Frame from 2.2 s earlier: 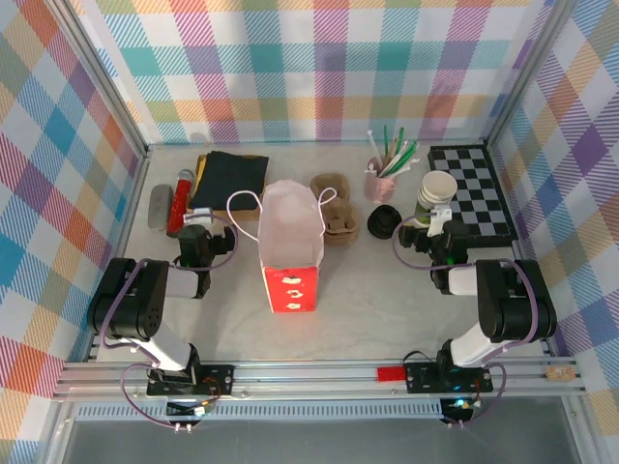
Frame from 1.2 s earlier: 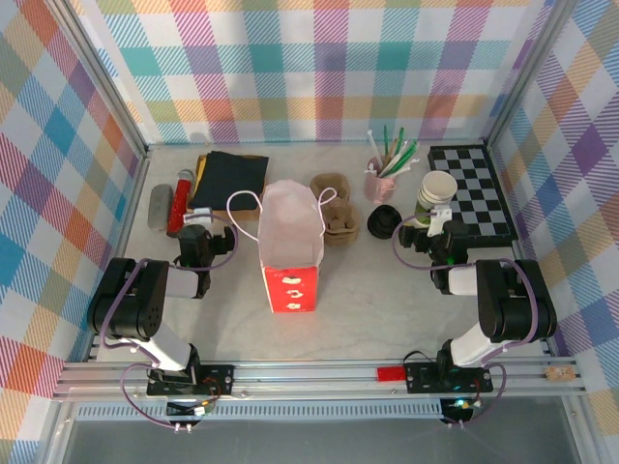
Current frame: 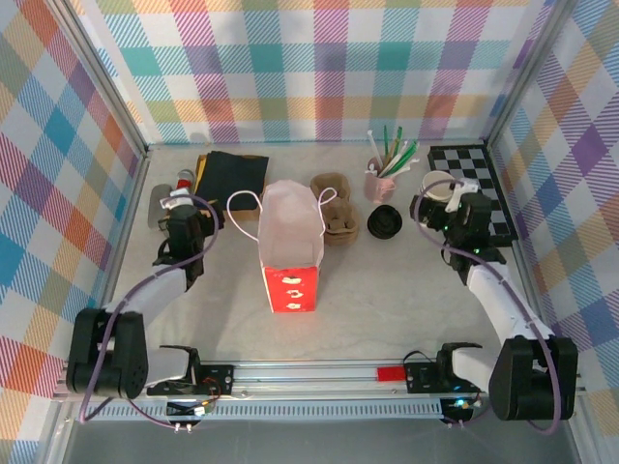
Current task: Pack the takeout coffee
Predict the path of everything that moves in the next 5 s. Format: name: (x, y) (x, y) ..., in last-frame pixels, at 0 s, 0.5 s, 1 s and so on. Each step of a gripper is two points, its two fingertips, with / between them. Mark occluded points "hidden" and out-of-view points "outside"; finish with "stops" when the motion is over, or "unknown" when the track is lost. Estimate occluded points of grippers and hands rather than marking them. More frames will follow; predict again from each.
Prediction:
red paper bag with white handles: (290, 246) (290, 246) (290, 246) (290, 246) (290, 246) (290, 244) (286, 234) (282, 220) (285, 211) (287, 201) (288, 195)
robot's left gripper: (177, 216)/(210, 205) (167, 213)/(198, 195) (180, 237)/(208, 233) (212, 293)/(233, 293) (246, 286)/(270, 295) (269, 293)/(296, 303) (286, 285)/(314, 291) (278, 265)/(305, 269) (282, 235)/(308, 240) (283, 235)/(313, 242) (276, 238)/(309, 248)
robot's right gripper: (419, 199)/(452, 206) (415, 226)/(447, 238) (408, 230)/(442, 240) (409, 231)/(443, 241) (405, 234)/(440, 242) (408, 233)/(443, 241) (408, 232)/(443, 240) (408, 233)/(443, 241) (408, 233)/(443, 240) (407, 217)/(443, 221) (402, 210)/(439, 211)

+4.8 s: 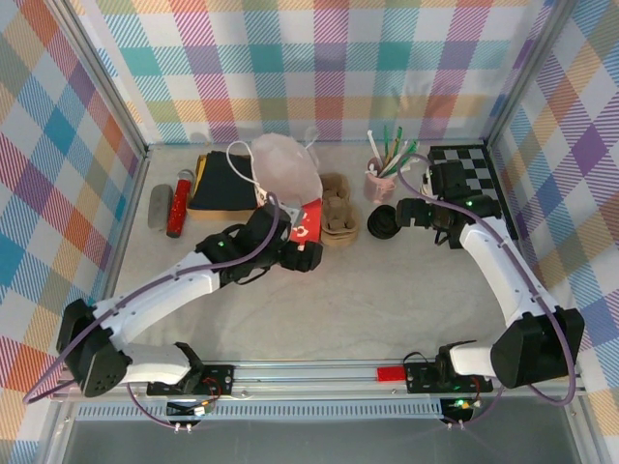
green paper cup: (436, 192) hidden (436, 192) (436, 192) (436, 192) (436, 192) (437, 192) (438, 186) (440, 180) (419, 192) (387, 249)
robot's left gripper: (284, 241)/(316, 250) (274, 247)/(308, 258) (281, 287)/(312, 302) (281, 293)/(311, 305) (279, 290)/(307, 301) (275, 290)/(303, 300) (269, 290)/(298, 299) (267, 290)/(296, 300) (261, 289)/(291, 299) (253, 286)/(283, 295) (241, 286)/(270, 286)
robot's right gripper: (405, 214)/(441, 216) (402, 211)/(438, 208) (399, 193)/(434, 189) (405, 193)/(434, 188) (414, 194)/(435, 191) (419, 189)/(428, 187) (423, 190)/(425, 189) (425, 186)/(425, 185) (428, 171)/(428, 171) (410, 172)/(410, 172) (369, 251)/(369, 251)

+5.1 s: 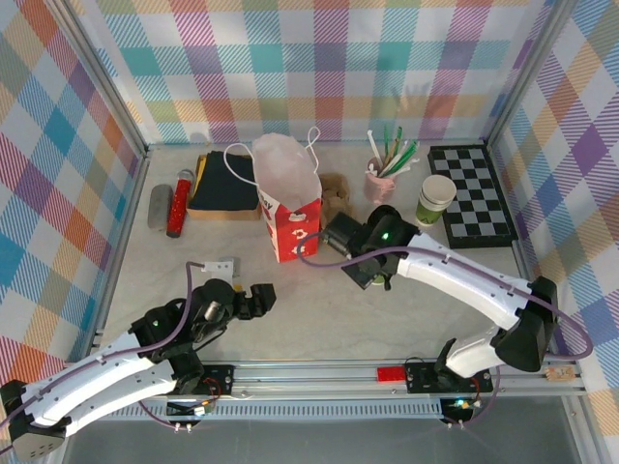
green paper cup: (380, 265) (350, 280) (343, 283) stops
robot's right gripper: (366, 262)/(366, 262) (338, 278)/(338, 278) (329, 284)/(333, 280) (325, 283)/(342, 268) (377, 238)/(400, 233) (369, 221)/(386, 218) (367, 216)/(382, 214) (369, 219)/(381, 218) (373, 218)/(379, 217) (375, 218)/(378, 217) (376, 208)/(379, 207)

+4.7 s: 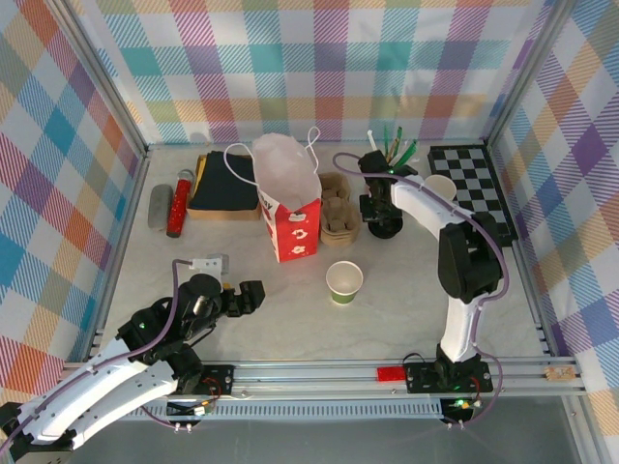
robot's right gripper: (375, 216)/(378, 216) (374, 206)/(383, 205) (389, 226)/(404, 226) (397, 217)/(412, 222) (398, 216)/(411, 221) (398, 220)/(409, 224) (401, 221)/(407, 224) (403, 223)/(405, 224) (404, 221)/(406, 222) (406, 209)/(408, 210) (409, 200)/(412, 201)

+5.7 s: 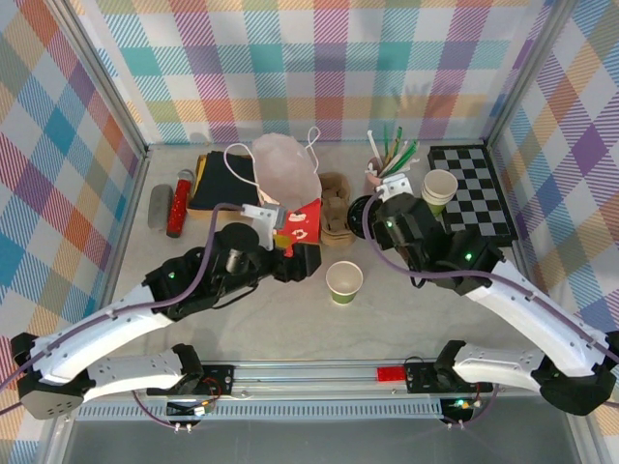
black plastic cup lid: (368, 217) (358, 222) (349, 227) (341, 231) (340, 230) (336, 227) (331, 222) (339, 223) (348, 224) (354, 221) (360, 218)
robot's left gripper: (291, 240)/(320, 248) (310, 228)/(337, 236) (316, 227)/(335, 233) (320, 227)/(331, 230) (322, 228)/(328, 229) (320, 225)/(324, 226) (309, 216)/(312, 217) (296, 210)/(298, 211) (329, 223)/(332, 224) (328, 220)/(330, 221) (341, 218)/(343, 219)
robot's right gripper: (387, 209)/(390, 207) (369, 215)/(372, 213) (359, 220)/(362, 218) (358, 220)/(361, 219) (357, 221)/(361, 219) (350, 222)/(362, 216) (352, 231)/(376, 219) (394, 215)/(426, 212) (379, 202)/(387, 223) (382, 203)/(380, 229) (381, 202)/(379, 226)

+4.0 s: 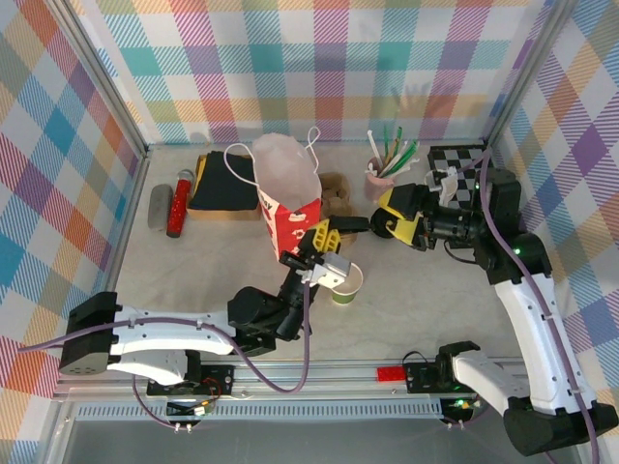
black plastic cup lid: (348, 224) (354, 221) (360, 218) (366, 216) (367, 215) (366, 214) (364, 213) (364, 211) (364, 212) stops
robot's left gripper: (329, 223)/(331, 224) (328, 220)/(330, 221) (341, 218)/(343, 219) (345, 213)/(347, 214) (347, 214)/(349, 215) (347, 215)/(352, 218) (346, 216)/(356, 221) (345, 218)/(356, 225) (343, 221)/(356, 230) (343, 220)/(351, 226) (344, 219)/(349, 222)
robot's right gripper: (379, 202)/(387, 224) (382, 203)/(380, 229) (381, 202)/(379, 226) (382, 207)/(381, 221) (384, 207)/(383, 215) (384, 206)/(384, 211) (385, 204)/(385, 206) (386, 200)/(386, 200) (387, 197)/(387, 197) (388, 202)/(388, 208) (388, 205)/(388, 212)

